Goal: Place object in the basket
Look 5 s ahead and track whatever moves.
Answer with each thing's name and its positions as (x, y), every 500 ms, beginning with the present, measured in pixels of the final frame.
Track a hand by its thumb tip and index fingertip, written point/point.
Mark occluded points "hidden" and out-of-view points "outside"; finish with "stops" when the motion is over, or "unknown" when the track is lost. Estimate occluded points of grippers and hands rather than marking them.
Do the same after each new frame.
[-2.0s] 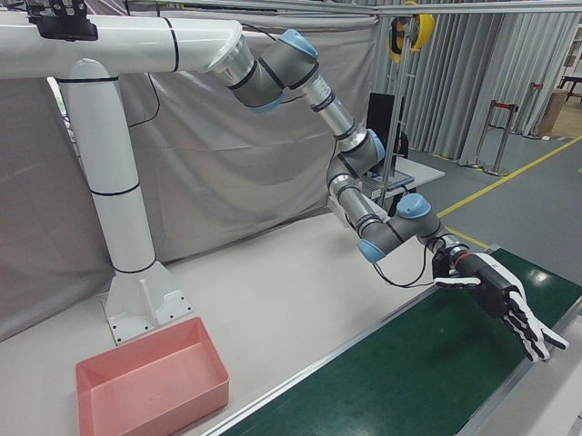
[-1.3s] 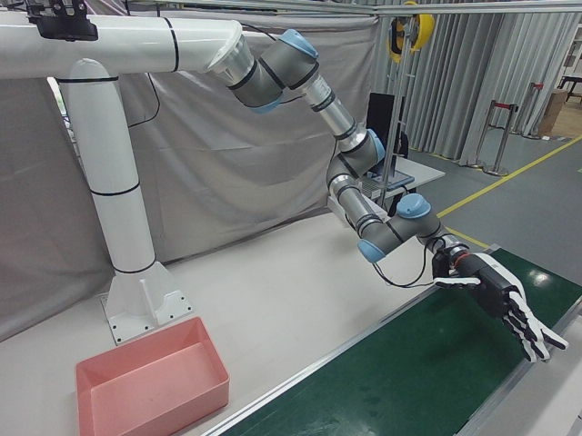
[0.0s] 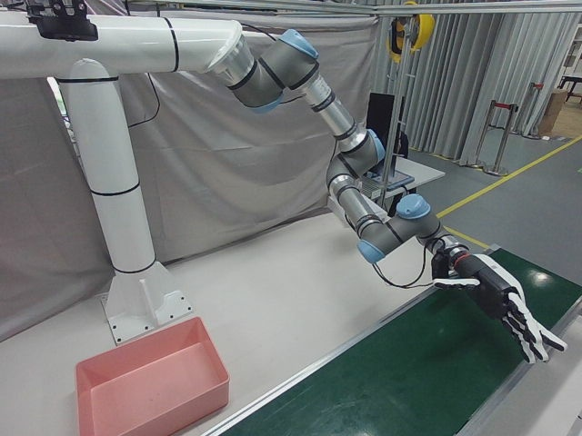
drink bottle with yellow cap: hidden hidden hidden (200, 434) (224, 433) (247, 431) (266, 424) (285, 418) (303, 410) (319, 401) (332, 395)
five-fingered robot hand: (433, 282)/(531, 362) (433, 283)/(530, 362) (434, 283)/(530, 362) (434, 284)/(529, 363) (433, 284)/(530, 365) (432, 285)/(531, 367) (413, 299)/(510, 391) (393, 313)/(487, 416) (371, 325)/(459, 431) (345, 336)/(422, 434) (321, 341)/(391, 434)

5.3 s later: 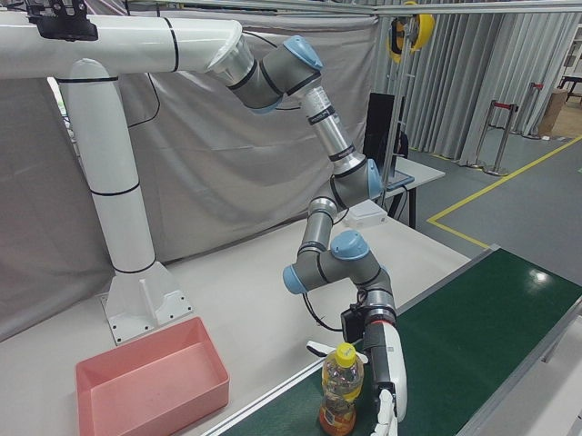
drink bottle with yellow cap: (340, 391) (340, 388) (285, 383) (207, 374) (124, 363) (99, 343) (99, 339) (126, 353) (153, 366) (171, 372) (186, 375)
five-fingered robot hand: (307, 344)/(373, 434) (309, 372)/(336, 414) (261, 367)/(268, 408) (195, 352)/(185, 401) (127, 338)/(97, 389) (104, 322)/(69, 371) (98, 309)/(57, 363) (111, 300)/(62, 367) (125, 292)/(67, 371) (128, 284)/(67, 367) (127, 277)/(63, 358)

